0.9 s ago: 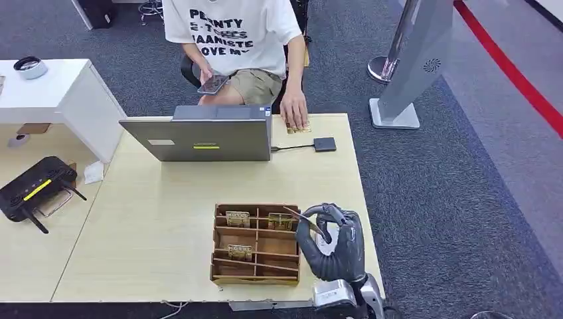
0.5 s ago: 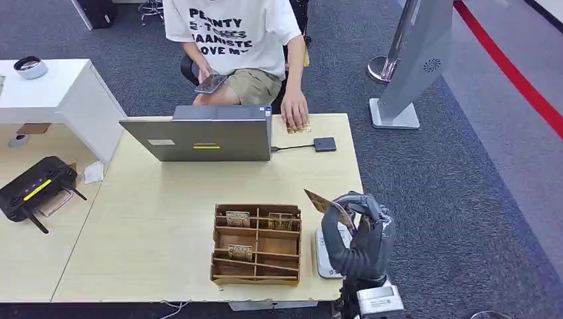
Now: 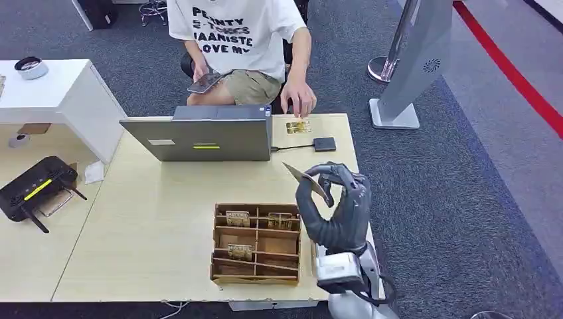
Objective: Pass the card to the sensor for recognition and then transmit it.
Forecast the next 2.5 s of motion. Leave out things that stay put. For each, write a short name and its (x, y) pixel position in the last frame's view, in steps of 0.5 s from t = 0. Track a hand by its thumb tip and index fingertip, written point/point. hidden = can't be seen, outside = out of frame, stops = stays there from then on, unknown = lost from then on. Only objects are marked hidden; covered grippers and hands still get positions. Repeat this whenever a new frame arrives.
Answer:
gold card: (305, 181) (259, 127) hidden hidden (301, 112) (300, 129)
robot hand: (306, 180)/(308, 173) (246, 123)/(246, 113) (248, 112)/(246, 100) (247, 108)/(245, 92) (226, 137)/(230, 73) (216, 149)/(237, 78)
human hand on the right: (285, 111)/(296, 115) (262, 89)/(281, 100) (262, 88)/(276, 96) (259, 85)/(271, 91) (301, 104)/(307, 108) (300, 124)/(306, 129)

